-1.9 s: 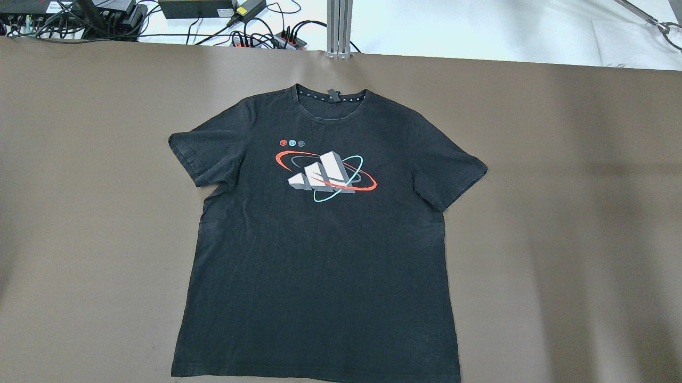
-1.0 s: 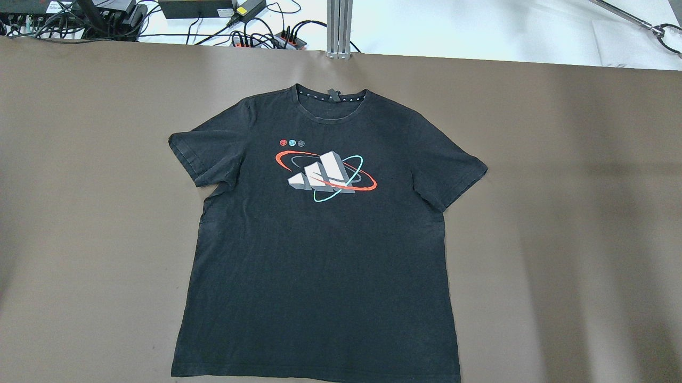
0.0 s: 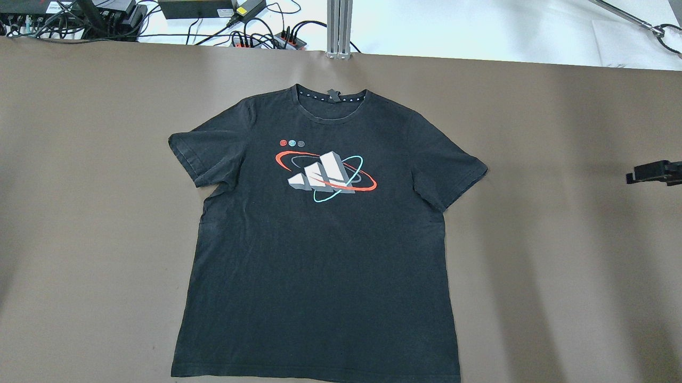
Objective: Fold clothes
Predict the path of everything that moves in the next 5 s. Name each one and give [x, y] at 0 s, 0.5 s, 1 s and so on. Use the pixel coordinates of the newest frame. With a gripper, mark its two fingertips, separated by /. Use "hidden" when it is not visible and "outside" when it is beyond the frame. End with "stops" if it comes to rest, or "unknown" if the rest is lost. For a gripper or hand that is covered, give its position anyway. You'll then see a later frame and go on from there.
robot's right gripper: [632, 180]/[670, 182] [532, 166]/[566, 176] [494, 143]/[522, 156] [481, 139]/[506, 151] [468, 161]/[491, 171] [473, 170]/[493, 176] [481, 172]/[481, 172] [468, 173]/[468, 173] [422, 178]/[422, 178] [402, 159]/[402, 160] [393, 157]/[394, 157]

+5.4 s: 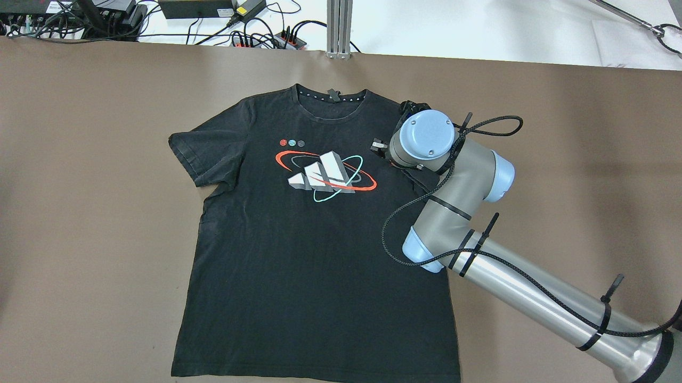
robot's left gripper: outside outside outside outside outside/[26, 141] [117, 127]/[140, 132] [150, 126]/[167, 130] [160, 131]/[175, 135] [165, 136]/[178, 139] [173, 138]/[176, 138] [205, 134]/[206, 134]
robot's right gripper: [388, 164]/[388, 164] [385, 164]/[386, 164] [377, 159]/[386, 163] [361, 152]/[392, 167] [361, 169]/[394, 183] [356, 176]/[388, 190] [357, 181]/[390, 195] [362, 183]/[394, 196] stops

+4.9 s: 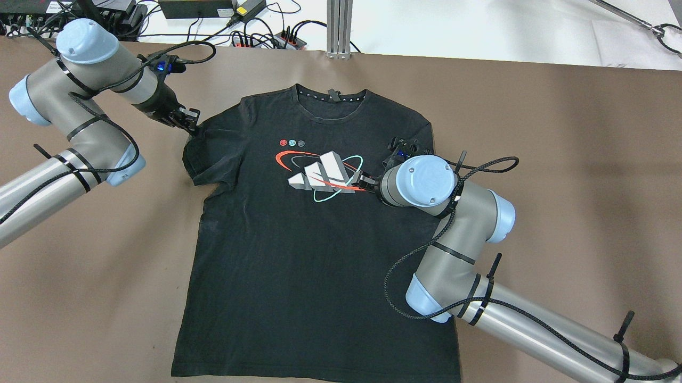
robot's left gripper: [193, 132]/[194, 132] [251, 140]/[252, 140] [268, 142]/[268, 142] [274, 148]/[276, 148] [261, 173]/[284, 167] [214, 240]/[247, 229] [195, 261]/[228, 246] [188, 265]/[221, 249] stops
robot's right gripper: [362, 186]/[395, 199] [364, 188]/[396, 201] [365, 188]/[397, 201] [365, 188]/[397, 201] [361, 187]/[394, 200] [377, 221]/[413, 235] [405, 294]/[442, 313] [412, 344]/[450, 367] [440, 361]/[479, 382] [447, 368]/[475, 382] [455, 376]/[457, 377]

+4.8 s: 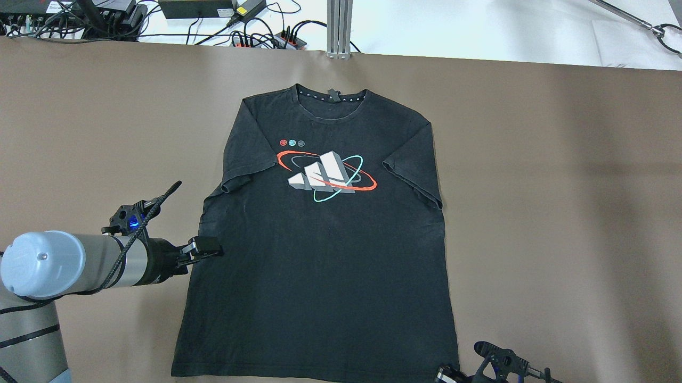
dark T-shirt with logo: [322, 244] [322, 244] [322, 244] [322, 244] [322, 244] [322, 244] [322, 244] [322, 242] [321, 239] [321, 233] [324, 208]
robot's left gripper: [189, 266]/[222, 250] [189, 266]/[222, 250] [181, 303]/[213, 285] [166, 354]/[190, 342] [167, 363]/[188, 353] [172, 368]/[188, 360] [179, 365]/[181, 364] [167, 378]/[169, 378] [159, 362]/[161, 361] [182, 277]/[183, 276] [190, 202]/[191, 202]
robot's right gripper: [447, 369]/[469, 381] [454, 378]/[455, 379] [453, 379]/[453, 379] [452, 378]/[452, 379] [452, 378]/[452, 379] [452, 378]/[452, 379] [450, 379]/[451, 379] outside [447, 368]/[447, 368] [442, 283]/[443, 283] [464, 196]/[465, 196]

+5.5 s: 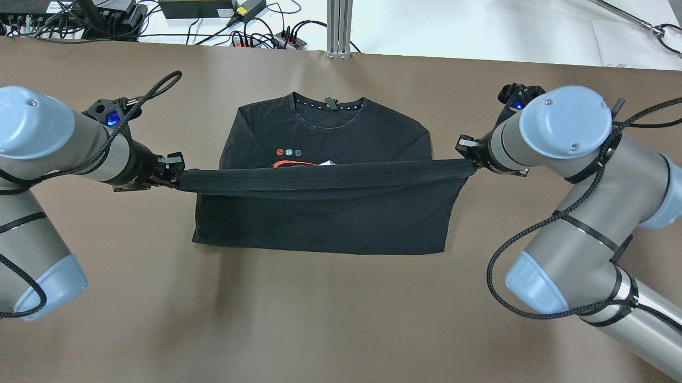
dark T-shirt with logo: [326, 184] [326, 179] [325, 176] [325, 173] [331, 170] [331, 170] [330, 170] [330, 170] [330, 170] [330, 170] [333, 178]
robot's left gripper: [172, 179]/[174, 179] [169, 173]/[170, 173] [179, 144]/[180, 144] [208, 123]/[209, 123] [199, 117]/[209, 114] [193, 116]/[214, 109] [196, 118]/[217, 110] [198, 118]/[220, 109] [201, 123]/[223, 114] stops
robot's right gripper: [478, 148]/[479, 148] [462, 128]/[463, 128] [451, 117]/[452, 117] [447, 116]/[447, 116] [444, 106]/[451, 109] [430, 108]/[450, 122] [431, 183]/[452, 194] [435, 206]/[455, 216] [437, 209]/[457, 219] [437, 213]/[454, 221] [452, 232]/[452, 232]

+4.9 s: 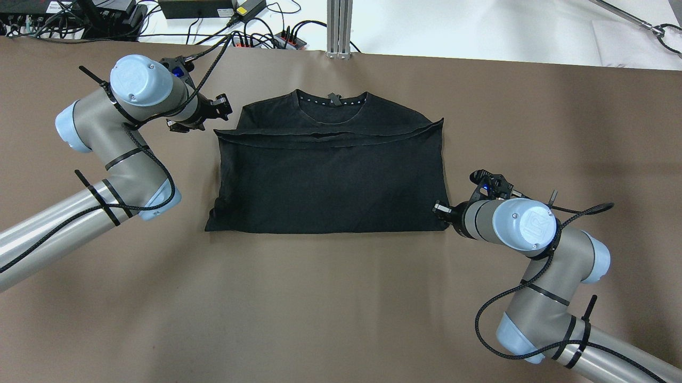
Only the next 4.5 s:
dark T-shirt with logo: [330, 170] [342, 205] [354, 240] [365, 270] stops
robot's left gripper: [205, 126]/[226, 117] [208, 127]/[229, 117] [211, 124]/[232, 112] [205, 129]/[225, 118] [206, 170]/[225, 159] [212, 233]/[231, 221] [220, 247]/[239, 236] [213, 249]/[234, 237] [217, 248]/[233, 238] [221, 225]/[222, 224]
robot's right gripper: [448, 225]/[448, 225] [436, 274]/[436, 274] [429, 372]/[430, 373] outside outside outside [393, 380]/outside stops

